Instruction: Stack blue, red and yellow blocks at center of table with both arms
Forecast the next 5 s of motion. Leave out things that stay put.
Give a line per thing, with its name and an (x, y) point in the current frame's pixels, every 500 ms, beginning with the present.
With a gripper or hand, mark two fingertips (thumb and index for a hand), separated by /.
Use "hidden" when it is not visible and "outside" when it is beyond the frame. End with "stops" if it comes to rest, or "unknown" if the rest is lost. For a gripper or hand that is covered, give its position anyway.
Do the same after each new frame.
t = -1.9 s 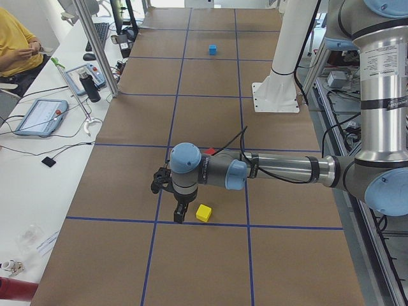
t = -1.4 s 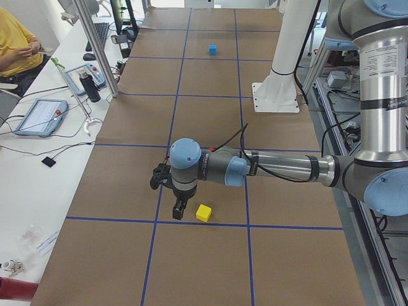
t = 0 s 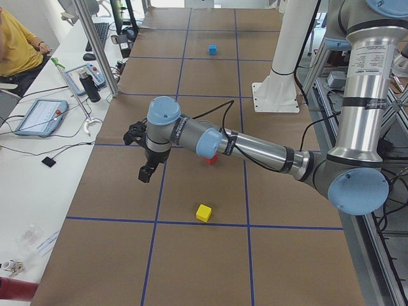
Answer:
blue block: (212, 50) (212, 50) (212, 50) (212, 50) (211, 51) (210, 53) (208, 54) (199, 69) (190, 84) (192, 91) (193, 93)
hand on the right: (45, 48)/(49, 52) (40, 47)/(44, 52) (35, 46)/(40, 51) (31, 45)/(35, 50) stops
robot's right gripper: (203, 3)/outside (202, 13)/(202, 9) (206, 33)/(206, 27) (212, 46)/(211, 40) (214, 50)/(213, 44) (214, 54)/(213, 48) (210, 58)/(209, 54) (200, 67)/(199, 63) (191, 87)/(192, 82) (193, 97)/(194, 91) (192, 97)/(194, 88)

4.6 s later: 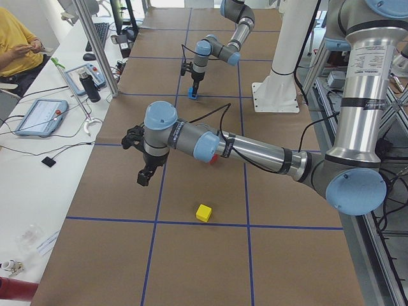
red block: (210, 156) (210, 156) (210, 156) (210, 156) (210, 156) (211, 155) (211, 155) (212, 150) (209, 133) (198, 104) (192, 87)
robot's left gripper: (145, 184)/(159, 166) (144, 182)/(159, 165) (142, 173)/(157, 158) (157, 159)/(171, 145) (184, 155)/(196, 143) (199, 154)/(210, 144) (206, 158)/(217, 148) (209, 155)/(216, 149) (204, 142)/(210, 135) (193, 108)/(197, 101) (190, 87)/(191, 82)
robot's right gripper: (194, 98)/(195, 91) (189, 94)/(191, 85) (170, 67)/(173, 59) (169, 32)/(169, 25) (179, 10)/(177, 4) (190, 2)/outside (192, 2)/outside (192, 2)/outside (193, 3)/outside (199, 5)/outside (200, 5)/outside

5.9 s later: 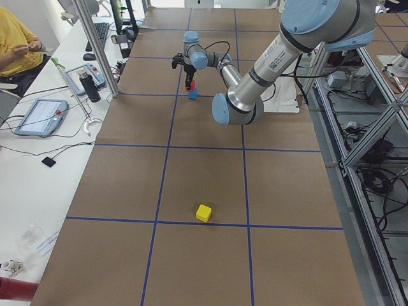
robot's left gripper: (188, 91)/(190, 85) (190, 91)/(191, 85) (190, 91)/(192, 86) (190, 92)/(192, 86) (190, 89)/(194, 80) (192, 88)/(196, 78) (180, 115)/(190, 106) (177, 164)/(190, 151) (197, 200)/(206, 183) (202, 217)/(208, 198) (204, 216)/(210, 198)

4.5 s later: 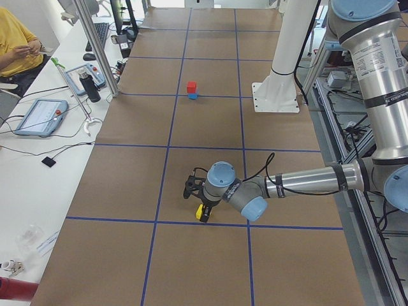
yellow block: (203, 213) (204, 213) (204, 213) (204, 214) (203, 209) (200, 192) (195, 155) (190, 117) (188, 88) (191, 83) (194, 80)
robot's left gripper: (202, 217)/(208, 198) (204, 216)/(210, 198) (200, 221)/(208, 203) (197, 222)/(206, 205) (200, 219)/(207, 208) (195, 204)/(201, 195) (178, 166)/(184, 157) (178, 122)/(181, 115) (188, 92)/(189, 87) (193, 86)/(194, 80) (194, 86)/(195, 80)

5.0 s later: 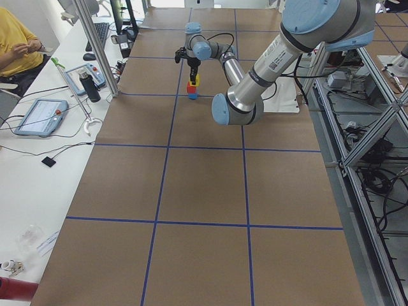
robot's left gripper: (194, 86)/(195, 80) (193, 85)/(194, 80) (192, 86)/(193, 80) (192, 86)/(194, 79) (191, 85)/(193, 76) (183, 84)/(187, 74) (168, 109)/(177, 97) (158, 165)/(170, 150) (178, 210)/(187, 190) (186, 220)/(194, 199) (186, 218)/(194, 197)

